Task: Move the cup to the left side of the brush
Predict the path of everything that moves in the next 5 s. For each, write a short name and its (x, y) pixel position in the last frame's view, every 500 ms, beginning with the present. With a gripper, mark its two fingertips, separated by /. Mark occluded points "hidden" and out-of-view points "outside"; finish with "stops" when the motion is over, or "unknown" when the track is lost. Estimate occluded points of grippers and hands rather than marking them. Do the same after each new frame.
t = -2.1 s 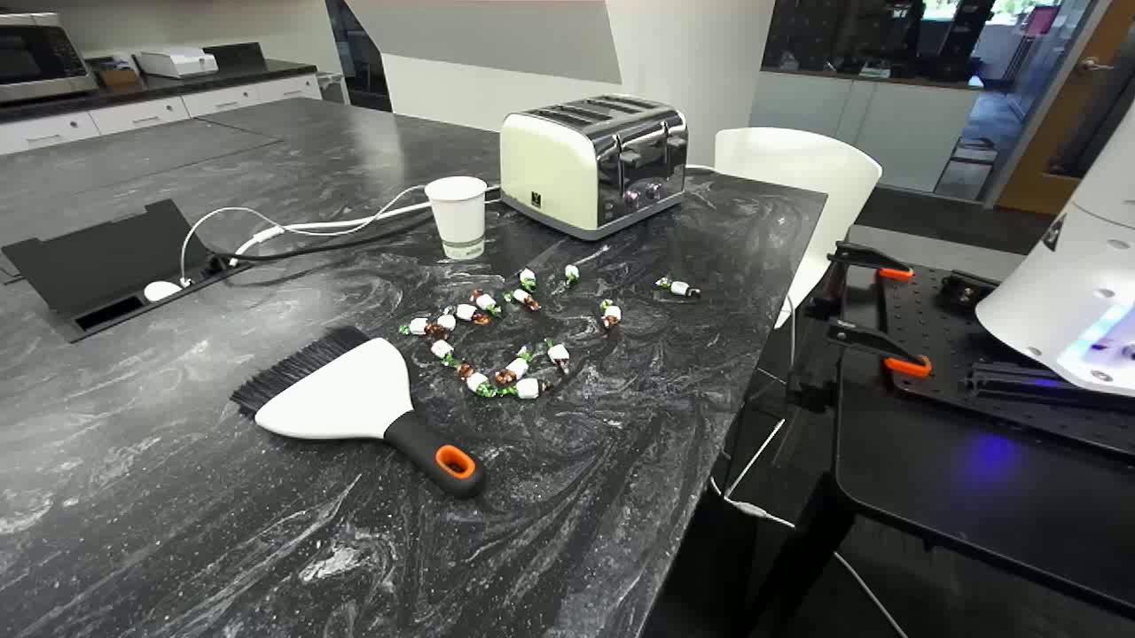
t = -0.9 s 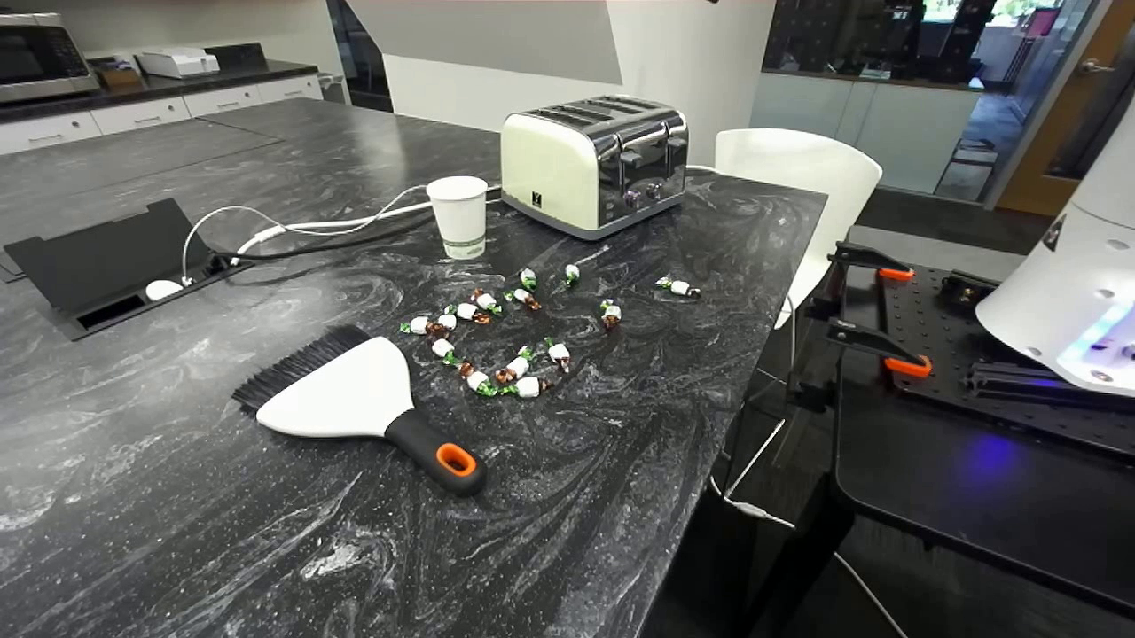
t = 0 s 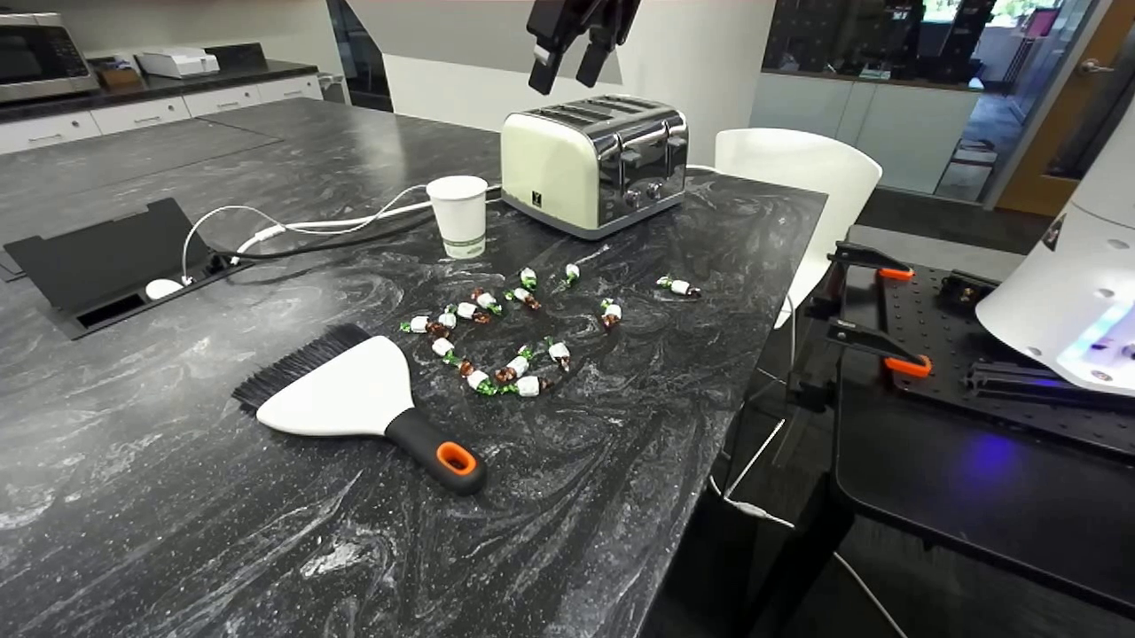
white paper cup: (458, 216) (458, 216) (458, 216) (458, 216) (458, 216) (456, 216) (450, 216) (400, 203) (302, 219) (225, 279) (231, 310)
gripper: (580, 82)/(539, 88) (523, 97)/(478, 115) (466, 151)/(419, 174) (444, 161)/(392, 175) (448, 181)/(399, 195) (438, 199)/(416, 206) (429, 200)/(427, 201) (381, 176)/(379, 176) (257, 187)/(254, 188) (186, 260)/(183, 261) (167, 300)/(163, 302)

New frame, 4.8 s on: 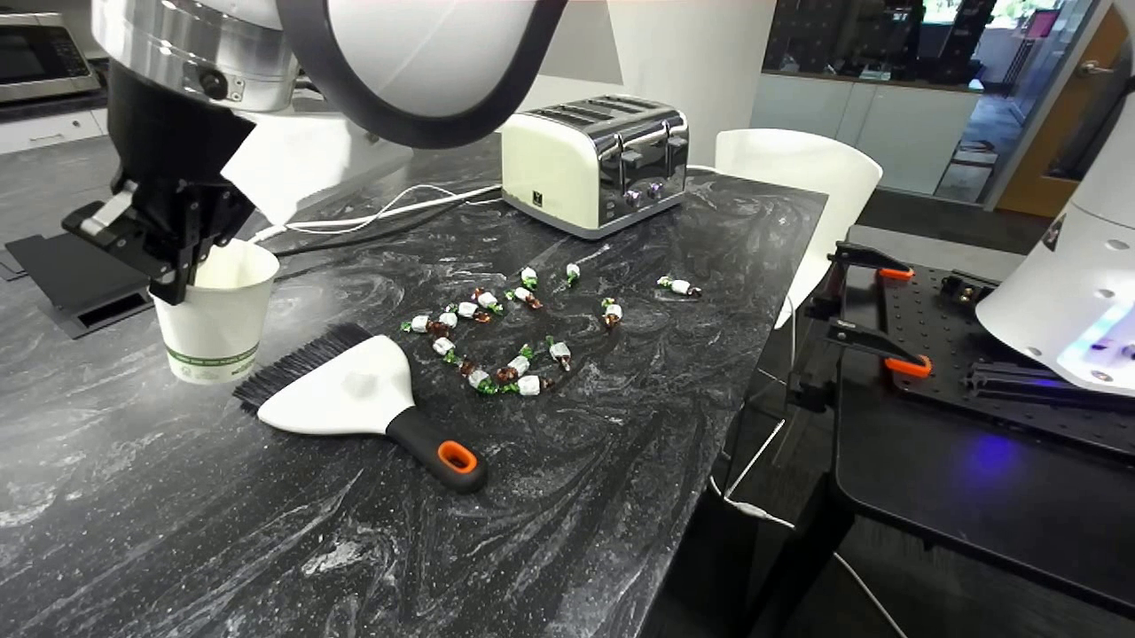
white paper cup: (213, 308) (259, 313) (323, 323) (322, 343) (332, 388) (378, 446) (378, 496) stops
gripper: (172, 289)/(169, 291) (213, 304)/(210, 306) (286, 318)/(284, 320) (279, 337)/(277, 339) (285, 386)/(283, 389) (346, 460)/(345, 464) (348, 519)/(346, 524) (316, 462)/(285, 545) (276, 250)/(191, 336) (391, 118)/(332, 152) (533, 93)/(508, 117)

